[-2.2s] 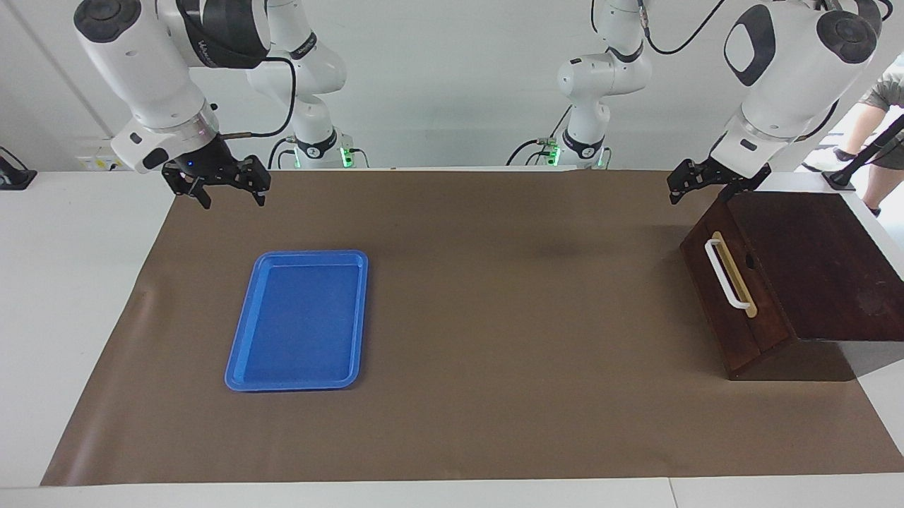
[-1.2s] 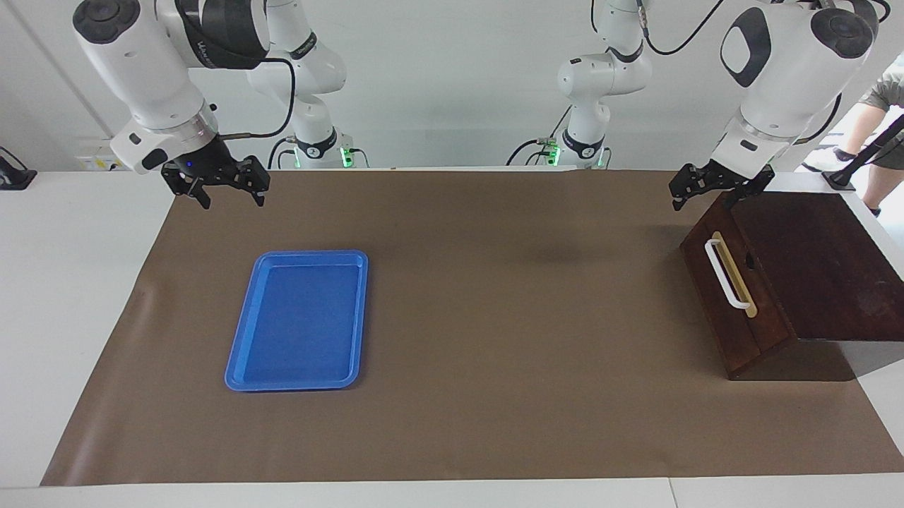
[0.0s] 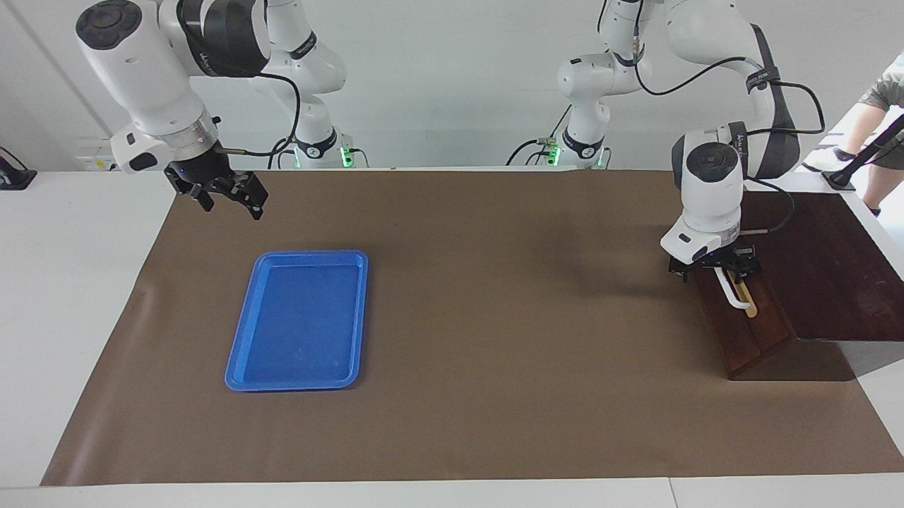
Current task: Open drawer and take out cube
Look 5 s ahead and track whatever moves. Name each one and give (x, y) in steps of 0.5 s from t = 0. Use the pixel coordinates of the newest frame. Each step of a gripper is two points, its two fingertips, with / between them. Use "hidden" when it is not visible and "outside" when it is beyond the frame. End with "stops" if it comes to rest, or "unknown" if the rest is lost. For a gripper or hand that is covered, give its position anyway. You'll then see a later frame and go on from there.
yellow cube: hidden hidden (710, 255) (708, 256) (706, 257) (705, 255) (705, 255) (705, 255) (704, 256) (708, 253) (695, 240)
wooden drawer with white handle: (785, 281) (783, 281) (727, 281) stops
robot's left gripper: (688, 280)/(735, 280) (655, 292)/(700, 290) (624, 289)/(669, 288) (618, 288)/(662, 286) (645, 276)/(694, 267) (717, 266)/(745, 236) (729, 269)/(725, 231) (735, 267)/(722, 232) (725, 274)/(708, 241) (714, 273)/(703, 252) (733, 251)/(721, 229)
robot's right gripper: (213, 208)/(258, 216) (219, 216)/(261, 228) (215, 212)/(257, 224) (221, 209)/(260, 226) (293, 234)/(321, 258) (360, 237)/(372, 270) (393, 238)/(398, 275) (405, 241)/(412, 280) (430, 245)/(442, 282) (424, 249)/(434, 287) (423, 249)/(433, 287)

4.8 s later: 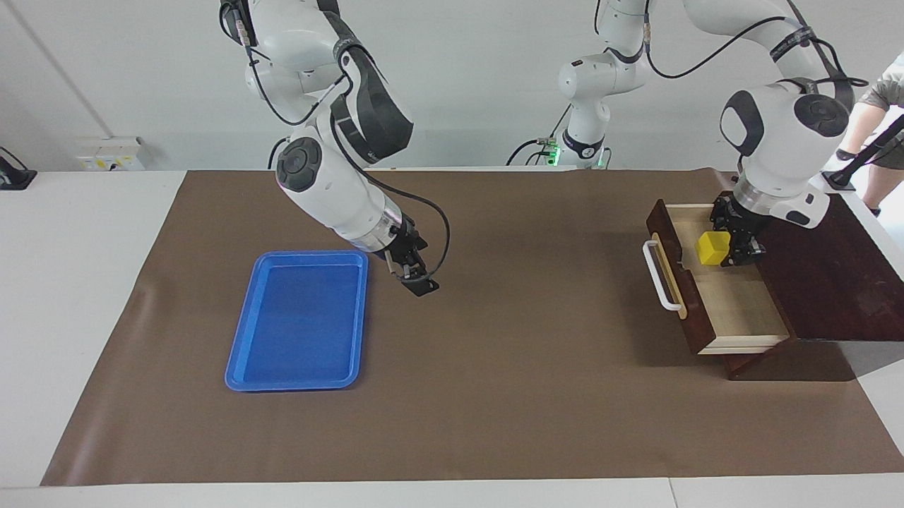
yellow cube: (713, 248) (671, 229) (547, 231) (525, 262) (488, 254) stops
robot's left gripper: (724, 266)/(713, 246) (687, 246)/(675, 224) (561, 249)/(552, 227) (533, 279)/(524, 258) (499, 269)/(490, 248) stops
robot's right gripper: (424, 249)/(434, 287) (423, 249)/(433, 287) (422, 250)/(434, 287) (435, 243)/(451, 278) (454, 241)/(470, 275) (451, 246)/(463, 283) (437, 255)/(449, 292) (454, 247)/(467, 282) (467, 242)/(479, 277) (476, 240)/(490, 275) (479, 244)/(490, 272)

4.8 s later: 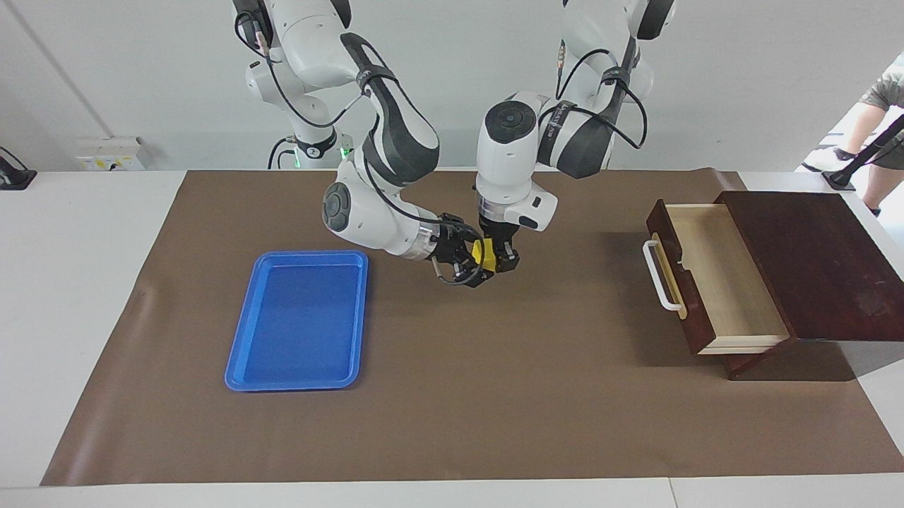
yellow cube: (484, 255) (484, 255) (485, 255) (489, 257) (436, 270) (309, 298) (297, 305) (304, 306) stops
wooden drawer with white handle: (722, 281) (722, 281) (722, 281) (722, 281) (722, 281) (723, 281) (730, 281) (771, 281) (785, 281) stops
robot's left gripper: (500, 271)/(491, 251) (500, 271)/(491, 251) (501, 272)/(491, 250) (532, 278)/(521, 242) (592, 290)/(604, 253) (616, 279)/(655, 265) (641, 278)/(685, 272) (679, 276)/(726, 271) (698, 274)/(745, 269) (699, 223)/(746, 216) (678, 201)/(722, 197)
robot's right gripper: (477, 241)/(489, 274) (482, 250)/(489, 270) (483, 250)/(490, 270) (484, 252)/(492, 272) (407, 274)/(412, 295) (304, 292)/(301, 314) (300, 298)/(296, 319) (310, 300)/(306, 321) (310, 297)/(305, 321) (291, 275)/(289, 310) (265, 226)/(280, 255)

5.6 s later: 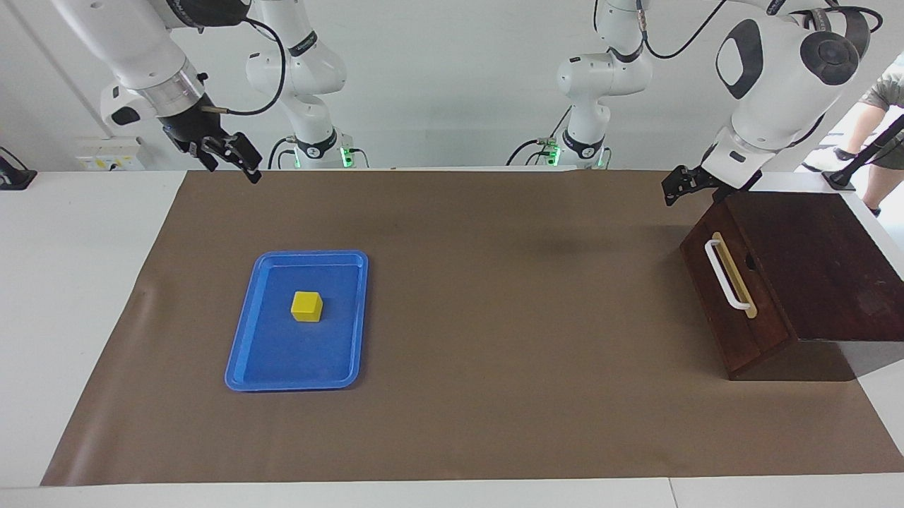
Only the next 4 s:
robot's right gripper: (215, 167)/(256, 177) (203, 176)/(250, 175) (199, 192)/(246, 191) (193, 190)/(243, 190) (188, 186)/(238, 185) (186, 194)/(236, 194) (185, 195)/(234, 195) (180, 201)/(231, 201) (179, 202)/(230, 203)

